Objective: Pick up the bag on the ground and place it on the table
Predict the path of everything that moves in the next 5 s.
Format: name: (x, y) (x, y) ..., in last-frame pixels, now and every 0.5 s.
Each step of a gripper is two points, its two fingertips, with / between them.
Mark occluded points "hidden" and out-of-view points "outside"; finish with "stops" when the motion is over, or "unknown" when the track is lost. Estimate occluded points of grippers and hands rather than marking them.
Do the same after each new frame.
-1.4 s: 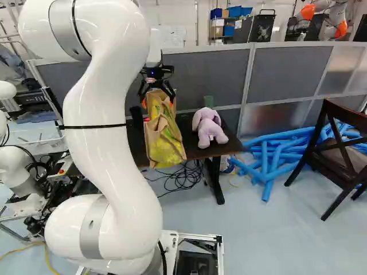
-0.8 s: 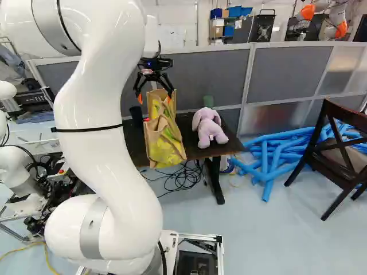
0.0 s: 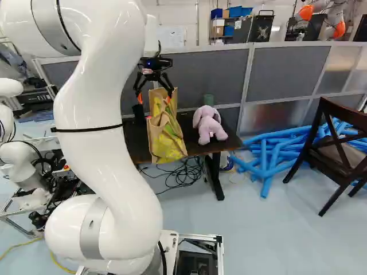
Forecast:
black gripper with orange fingertips: (141, 104)/(169, 103) (141, 104)/(169, 103) (141, 104)/(169, 103) (141, 104)/(169, 103) (141, 104)/(169, 103) (141, 104)/(169, 103) (141, 104)/(169, 103) (141, 104)/(169, 103) (142, 105)/(170, 105) (145, 108)/(171, 107) (148, 111)/(174, 110)

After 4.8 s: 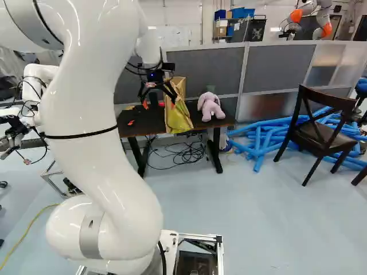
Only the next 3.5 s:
black gripper with orange fingertips: (147, 109)/(173, 109) (150, 113)/(175, 113) (154, 117)/(178, 117) (156, 121)/(181, 121) (158, 124)/(183, 125) (161, 128)/(184, 129) (162, 131)/(186, 131) (164, 134)/(188, 134)

